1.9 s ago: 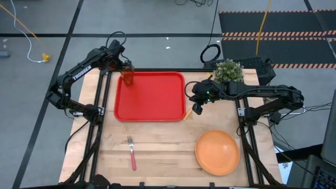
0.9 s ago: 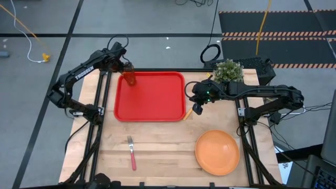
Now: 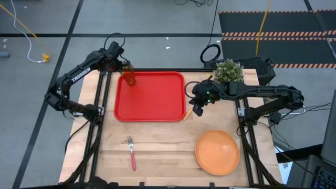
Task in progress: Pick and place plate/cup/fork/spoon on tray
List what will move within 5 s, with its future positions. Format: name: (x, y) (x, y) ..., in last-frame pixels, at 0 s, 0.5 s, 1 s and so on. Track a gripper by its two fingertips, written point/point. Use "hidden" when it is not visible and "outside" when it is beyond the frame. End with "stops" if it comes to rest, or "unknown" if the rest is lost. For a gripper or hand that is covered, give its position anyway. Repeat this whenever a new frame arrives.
orange plate: (217, 152) (217, 152) (217, 152) (217, 152) (217, 152) (217, 152) (217, 152) (218, 152) (216, 154) (199, 150) (180, 132)
robot's left gripper: (117, 68)/(120, 68) (115, 67)/(118, 67) (123, 76)/(125, 77) (141, 84)/(142, 85) (150, 94)/(150, 95) (150, 100)/(151, 101) (155, 102)/(156, 103) (158, 108)/(159, 108) (161, 103)/(161, 104) (158, 94)/(158, 94) (154, 85)/(155, 85)
robot's right gripper: (189, 102)/(189, 102) (189, 104)/(189, 104) (202, 113)/(202, 113) (217, 126)/(220, 123) (220, 132)/(223, 124) (220, 135)/(221, 126) (220, 137)/(220, 127) (221, 136)/(221, 129) (221, 137)/(221, 137) (211, 137)/(211, 137) (198, 120)/(198, 120)

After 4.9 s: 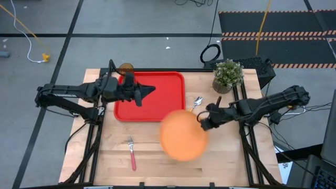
orange plate: (184, 135) (163, 119) (146, 104) (144, 99) (149, 95) (149, 95) (148, 96) stops
robot's left gripper: (155, 87)/(156, 88) (152, 81)/(152, 82) (147, 78)/(148, 79) (146, 79)/(146, 80) (146, 79)/(146, 80) (146, 78)/(146, 79) (146, 77)/(146, 78) (145, 76)/(146, 76) (145, 76)/(146, 77) (147, 84)/(147, 84) (142, 113)/(142, 114)
robot's right gripper: (201, 126)/(201, 126) (183, 106)/(183, 106) (164, 100)/(164, 100) (161, 100)/(161, 100) (168, 95)/(168, 95) (165, 97)/(165, 97) (164, 97)/(164, 97) (165, 97)/(165, 97) (164, 96)/(165, 96) (161, 96)/(166, 97) (168, 89)/(174, 87)

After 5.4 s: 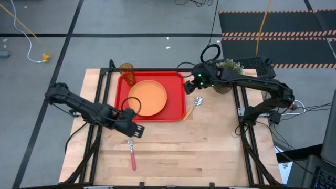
fork with pink handle: (132, 153) (132, 153) (132, 153) (132, 153) (133, 153) (134, 151) (135, 144) (146, 131) (157, 119) (164, 108) (167, 100)
robot's left gripper: (136, 130)/(137, 130) (131, 149)/(133, 149) (126, 153)/(136, 151) (126, 151)/(133, 149) (130, 150)/(134, 149) (132, 148)/(133, 148) (136, 139)/(136, 139) (145, 125)/(145, 125) (158, 113)/(158, 113) (162, 102)/(162, 102) (166, 95)/(166, 95)
robot's right gripper: (184, 86)/(191, 82) (193, 88)/(199, 83) (195, 89)/(201, 84) (195, 95)/(201, 89) (194, 101)/(199, 95) (192, 103)/(198, 97) (189, 101)/(194, 95) (183, 100)/(189, 94) (179, 105)/(183, 101) (174, 116)/(176, 113) (171, 115)/(172, 112)

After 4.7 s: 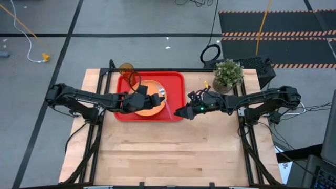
fork with pink handle: (166, 103) (167, 98) (169, 95) (172, 92) (175, 97) (180, 109) (181, 109) (180, 111) stops
robot's left gripper: (164, 98)/(164, 98) (166, 94)/(166, 94) (168, 93)/(168, 93) (169, 96)/(171, 97) (159, 86)/(160, 88) (148, 78)/(149, 85) (152, 87)/(153, 101) (160, 91)/(161, 105) (164, 97)/(165, 106) (164, 99)/(164, 101) (164, 100)/(164, 100)
robot's right gripper: (174, 114)/(176, 111) (169, 114)/(170, 112) (169, 111)/(169, 111) (173, 107)/(173, 107) (181, 114)/(181, 114) (191, 125)/(190, 125) (190, 124)/(190, 124) (189, 122)/(189, 122) (187, 122)/(186, 123) stops

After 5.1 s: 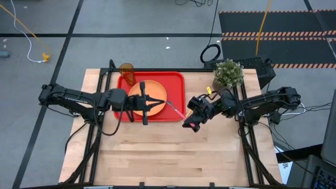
fork with pink handle: (178, 112) (173, 117) (167, 121) (163, 121) (163, 116) (166, 113) (171, 116) (173, 115) (173, 115) (175, 111) (177, 108)
robot's left gripper: (164, 101)/(164, 101) (161, 106)/(161, 106) (155, 115)/(155, 115) (147, 120)/(147, 120) (151, 116)/(151, 116) (153, 114)/(153, 114) (159, 116)/(159, 116) (159, 116)/(159, 116) (159, 116)/(159, 117) (158, 109)/(161, 109) (146, 83)/(147, 85)
robot's right gripper: (184, 120)/(183, 124) (177, 123)/(177, 127) (176, 124)/(177, 123) (174, 119)/(175, 113) (173, 114)/(174, 102) (171, 119)/(170, 110) (170, 119)/(169, 112) (172, 116)/(171, 113) (172, 115)/(172, 114) (173, 117)/(173, 115) (172, 108)/(173, 107)

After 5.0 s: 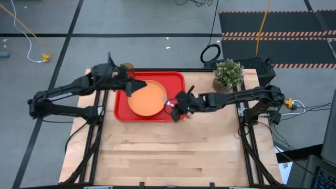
fork with pink handle: (177, 108) (175, 91) (168, 82) (166, 86) (170, 93) (171, 95) (172, 95) (171, 97) (171, 98) (170, 101) (170, 101)
robot's left gripper: (146, 83)/(147, 85) (139, 80)/(141, 82) (139, 79)/(141, 81) (139, 79)/(141, 80) (139, 80)/(141, 81) stops
robot's right gripper: (172, 108)/(173, 107) (171, 90)/(171, 90) (165, 80)/(165, 80) (168, 82)/(169, 83) (169, 92)/(170, 92) (169, 94)/(170, 94) (170, 95)/(171, 95) (168, 96)/(170, 97) (168, 97)/(170, 97) (167, 97)/(171, 98) (168, 93)/(172, 94)

